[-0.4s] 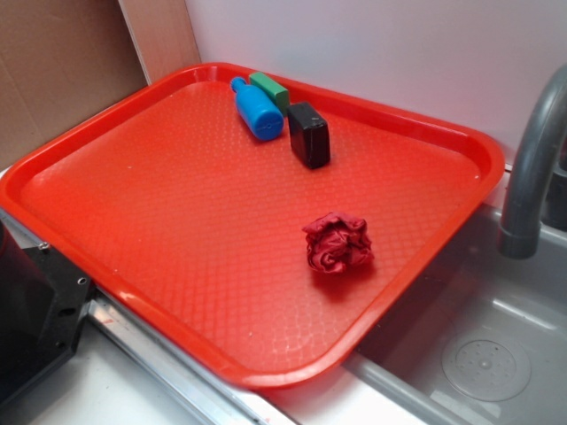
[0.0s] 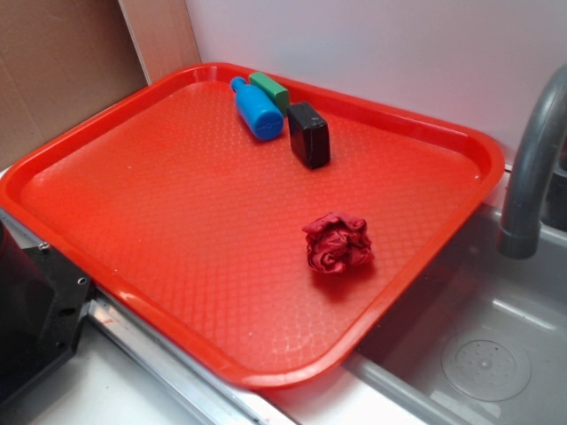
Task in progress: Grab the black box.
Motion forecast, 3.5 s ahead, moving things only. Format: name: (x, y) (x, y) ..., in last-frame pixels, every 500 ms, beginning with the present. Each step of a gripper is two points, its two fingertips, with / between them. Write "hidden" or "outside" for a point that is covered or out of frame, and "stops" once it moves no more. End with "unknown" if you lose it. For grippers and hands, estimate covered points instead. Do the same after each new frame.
black box: (309, 135) (309, 135) (309, 135) (309, 135) (309, 135) (309, 135) (307, 137) (236, 100)
robot's right gripper: outside outside outside (204, 41)/(275, 27) (267, 89)/(334, 83) (275, 122)/(341, 120) (294, 156)/(342, 155) (256, 129)/(299, 128)

